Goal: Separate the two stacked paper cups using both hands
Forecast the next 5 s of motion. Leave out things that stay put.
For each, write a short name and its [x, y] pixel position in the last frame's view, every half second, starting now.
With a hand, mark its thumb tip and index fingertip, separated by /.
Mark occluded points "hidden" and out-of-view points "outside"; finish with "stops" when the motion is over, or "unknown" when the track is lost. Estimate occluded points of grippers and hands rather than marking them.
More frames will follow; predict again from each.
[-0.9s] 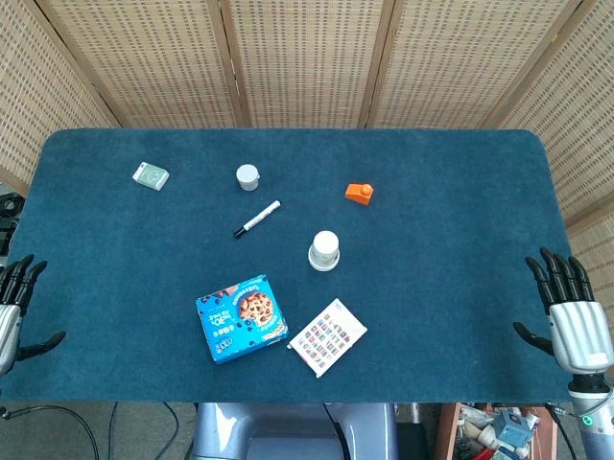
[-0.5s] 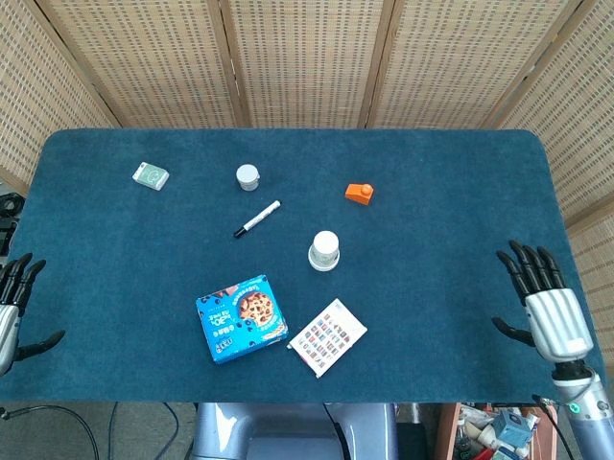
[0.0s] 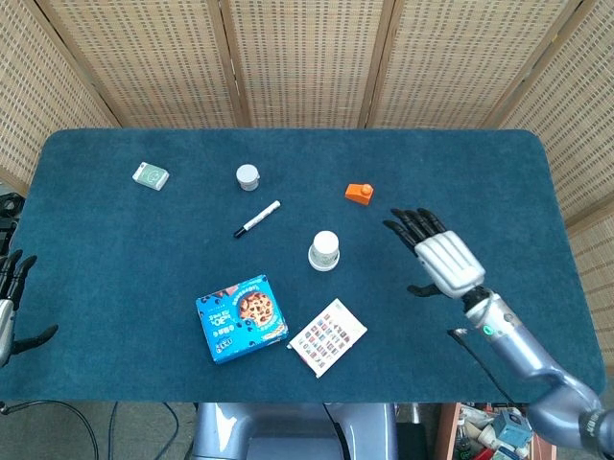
white paper cup with blue print: [324, 253] [324, 253] [324, 253] [324, 255] [319, 250] [316, 247] [315, 247] stops
left robot hand: [57, 327]/[36, 257] [50, 323]/[25, 254] [46, 321]/[21, 252] [49, 319]/[24, 251] [63, 304]/[41, 236] [111, 279]/[100, 216] [203, 257]/[210, 209] [260, 259]/[271, 225] [274, 256]/[284, 229] [281, 255]/[291, 236] [285, 257]/[294, 240]
right robot hand: [408, 287]/[384, 222] [346, 277]/[315, 218] [340, 273]/[307, 218] [334, 265]/[319, 236] [328, 261]/[320, 230] [325, 258]/[323, 225] [324, 259]/[325, 224] stops

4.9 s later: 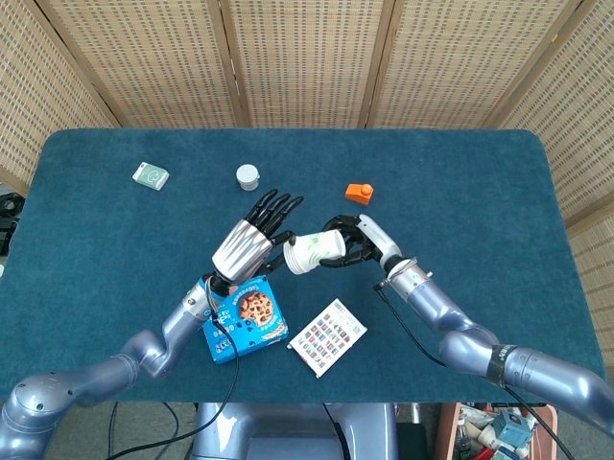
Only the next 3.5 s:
white paper cup with green print: [316, 250] [318, 249] [320, 249] [321, 249] [338, 239] [363, 236] [380, 244] [374, 251]
white paper cup with blue print: [312, 251] [314, 250] [316, 250] [317, 250] [277, 248] [215, 241] [169, 254] [163, 282]
left robot hand: [285, 257]/[294, 240] [287, 255]/[295, 240] [289, 254]/[297, 239] [290, 254]/[297, 239] [263, 242]/[269, 230] [211, 228]/[217, 218] [170, 240]/[177, 229] [161, 247]/[178, 210]
right robot hand: [320, 262]/[323, 229] [323, 261]/[325, 228] [324, 260]/[327, 228] [325, 260]/[328, 228] [341, 251]/[345, 219] [365, 249]/[368, 217] [382, 258]/[383, 227] [399, 266]/[386, 212]

